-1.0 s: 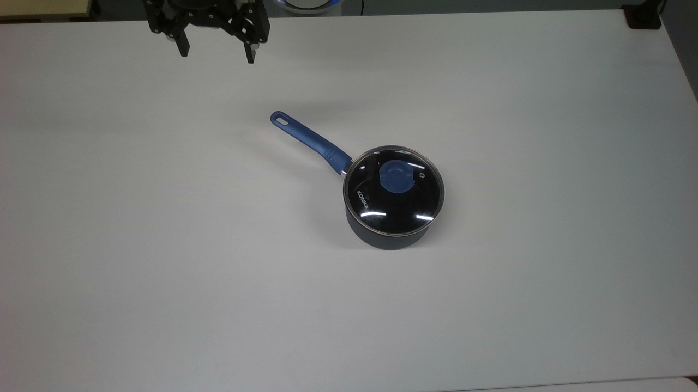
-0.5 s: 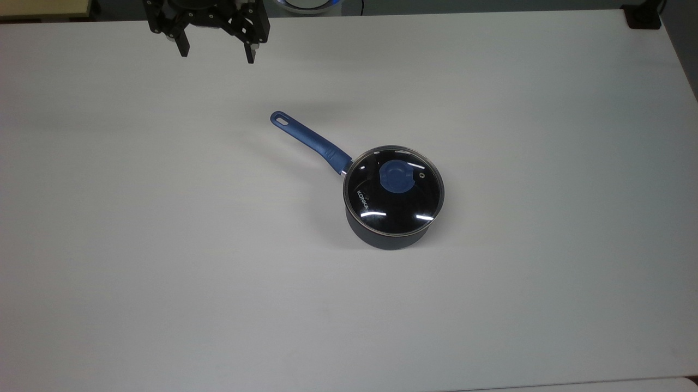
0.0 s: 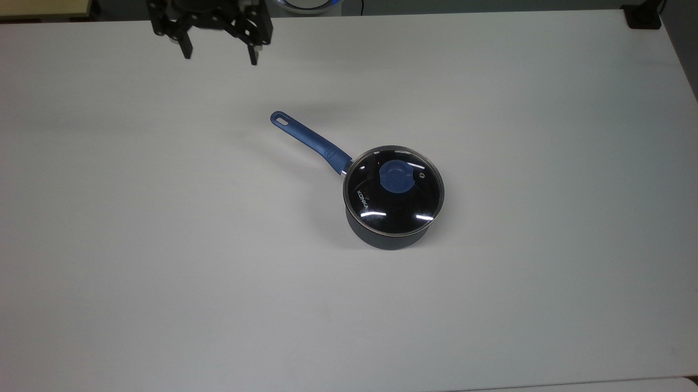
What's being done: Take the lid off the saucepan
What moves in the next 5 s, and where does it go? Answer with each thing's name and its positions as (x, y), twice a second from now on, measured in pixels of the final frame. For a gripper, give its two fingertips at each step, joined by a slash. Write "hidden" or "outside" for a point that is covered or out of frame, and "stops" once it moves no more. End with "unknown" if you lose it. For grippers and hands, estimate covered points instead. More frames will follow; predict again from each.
glass lid with blue knob: (394, 191) (394, 191) (394, 191) (394, 191) (398, 192) (398, 171) (369, 104) (351, 93) (337, 100) (334, 109) (334, 111)
gripper: (193, 56)/(253, 62) (265, 120)/(323, 122) (352, 159)/(406, 155) (380, 173)/(427, 169) (386, 180)/(419, 178) (387, 166)/(422, 163) (352, 81)/(388, 77) (338, 79)/(368, 76) (325, 87)/(353, 84) (323, 97)/(350, 94) (316, 99)/(355, 96)

